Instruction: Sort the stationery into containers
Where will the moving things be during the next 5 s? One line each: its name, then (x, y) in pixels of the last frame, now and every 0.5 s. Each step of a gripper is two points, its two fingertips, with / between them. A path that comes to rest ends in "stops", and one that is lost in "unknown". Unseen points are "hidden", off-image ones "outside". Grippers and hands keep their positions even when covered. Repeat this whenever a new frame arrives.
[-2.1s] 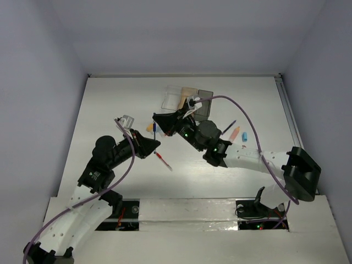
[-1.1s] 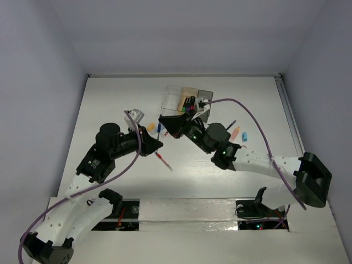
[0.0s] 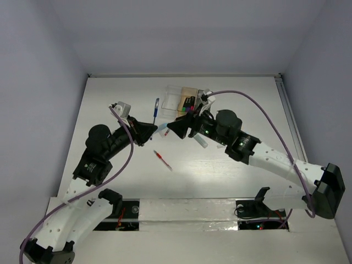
blue pen: (154, 120) (158, 120) (166, 108) (191, 95) (202, 103) (200, 105) (199, 106) (199, 106) (199, 106) (199, 106) hidden
blue pen cap: (157, 103) (161, 104) (169, 93) (192, 81) hidden (202, 100) (201, 101) (201, 101) (201, 101) (201, 101) hidden
clear pen with red grip: (163, 161) (163, 161) (163, 161) (163, 161) (163, 161) (163, 161) (163, 161) (163, 161) (163, 161) (164, 154) (167, 123)
robot's left gripper: (156, 125)/(157, 126) (159, 128)/(160, 129) (151, 126)/(159, 130) (146, 125)/(156, 129) (145, 125)/(155, 128) (145, 125)/(155, 128) (144, 124)/(152, 126) (130, 121)/(135, 121) (125, 121)/(131, 121) (127, 121)/(133, 121) (151, 124)/(155, 126)
robot's right gripper: (167, 125)/(174, 119) (152, 123)/(155, 119) (162, 101)/(163, 101) (194, 93)/(195, 93) (201, 99)/(202, 99) (199, 100)/(205, 102) (199, 100)/(199, 100) (163, 149)/(169, 145) (155, 156)/(160, 151) (159, 151)/(159, 151) (164, 110)/(164, 110)

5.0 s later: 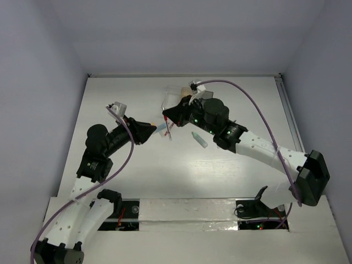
clear pen with red grip: (167, 123) (159, 125) (157, 123) (155, 123) (154, 126) (155, 132) (157, 135) (156, 134) (157, 134) (158, 133) (162, 132)
robot's left gripper: (151, 124)/(155, 126) (156, 126)/(161, 129) (157, 126)/(160, 128) (157, 128)/(158, 128) (157, 132)/(158, 133) (159, 138)/(160, 139) (160, 140)/(161, 141) (159, 140)/(160, 141) (160, 139)/(161, 140) (161, 138)/(162, 139) (164, 138)/(165, 139)
robot's right gripper: (164, 110)/(164, 110) (157, 110)/(157, 110) (155, 108)/(155, 108) (155, 110)/(156, 109) (202, 116)/(202, 116) (247, 143)/(254, 144) (242, 145)/(251, 147) (241, 147)/(246, 148) (240, 146)/(245, 147) (238, 147)/(239, 147) (187, 125)/(188, 124)

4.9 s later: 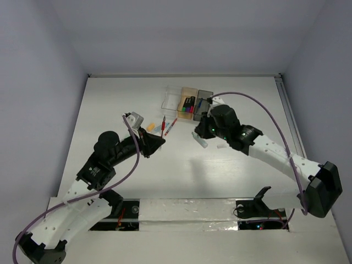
red pen cap: hidden hidden (167, 106) (165, 107) (164, 109) (162, 111) (162, 116) (160, 119) (161, 123) (165, 123) (170, 117)
robot's right gripper: (196, 128)/(198, 128) (167, 109)/(168, 109) (166, 101)/(167, 101) (164, 104)/(165, 104) (163, 105)/(165, 105) (161, 108)/(162, 108) (160, 115)/(161, 114) (158, 120)/(159, 119) (159, 124)/(160, 124) (163, 125)/(164, 125) (167, 120)/(168, 120)

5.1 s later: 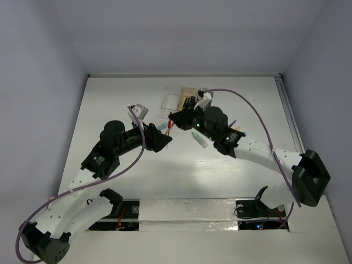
clear pen with red grip: (169, 131) (186, 117) (203, 102) (203, 103) (201, 107) (201, 107) (201, 107) (201, 107) (201, 107) (201, 107) hidden
red pen cap: (171, 116) (188, 105) (206, 93) (206, 95) (205, 102) (205, 102) (205, 102) (205, 102) (205, 102) (205, 102) hidden
purple pen: (229, 128) (229, 128) (229, 128) (229, 128) (229, 128) (229, 128) (229, 128) (227, 125) (220, 122) (186, 119) (165, 126)
robot's left gripper: (162, 131)/(171, 137) (155, 131)/(170, 140) (150, 129)/(166, 137) (148, 128)/(164, 136) (148, 128)/(163, 135) (147, 128)/(162, 135) (147, 128)/(162, 135) (147, 128)/(162, 135) (150, 128)/(164, 135) (155, 129)/(165, 135) (158, 129)/(166, 134)
robot's right gripper: (170, 114)/(171, 114) (205, 87)/(206, 88) (207, 89)/(208, 89) (203, 90)/(211, 91) (218, 93)/(218, 93) (223, 123)/(229, 124) (229, 122)/(235, 124) (229, 122)/(231, 123) (229, 120)/(229, 120) (183, 115)/(183, 115) (164, 121)/(164, 121)

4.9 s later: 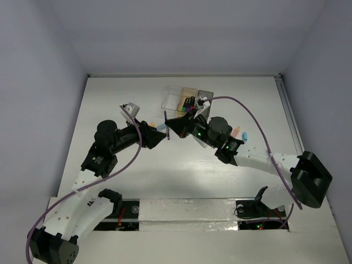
purple pen: (167, 125) (158, 128) (157, 128) (153, 127) (152, 129) stops
robot's left gripper: (157, 129)/(165, 134) (159, 129)/(164, 132) (160, 131)/(161, 132) (157, 131)/(158, 131) (156, 133)/(157, 134) stops
robot's right gripper: (166, 120)/(166, 120) (157, 122)/(157, 122) (156, 124)/(156, 124) (188, 116)/(188, 116) (219, 135)/(226, 135) (215, 147)/(224, 149) (212, 145)/(221, 147) (213, 141)/(222, 143) (212, 140)/(220, 141) (206, 140)/(212, 140) (204, 136)/(213, 137)

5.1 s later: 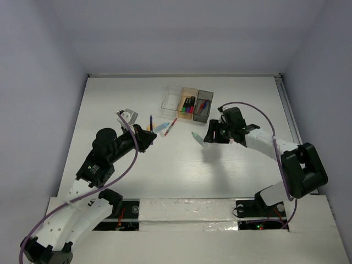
purple pen: (151, 130) (151, 130) (152, 130) (152, 130) (152, 130) (152, 130) (152, 130) (156, 131) stops
clear pen cap: hidden hidden hidden hidden (213, 137) (212, 137) (213, 139) hidden (162, 107) (159, 109) (157, 109)
robot's right gripper: (204, 140)/(212, 141) (204, 146)/(213, 147) (207, 140)/(217, 141) (210, 136)/(216, 137) (211, 137)/(216, 137) (211, 136)/(216, 135) (214, 136)/(216, 136) (191, 109)/(193, 109) (162, 101)/(163, 101) (157, 103)/(158, 103) (157, 103)/(158, 103)

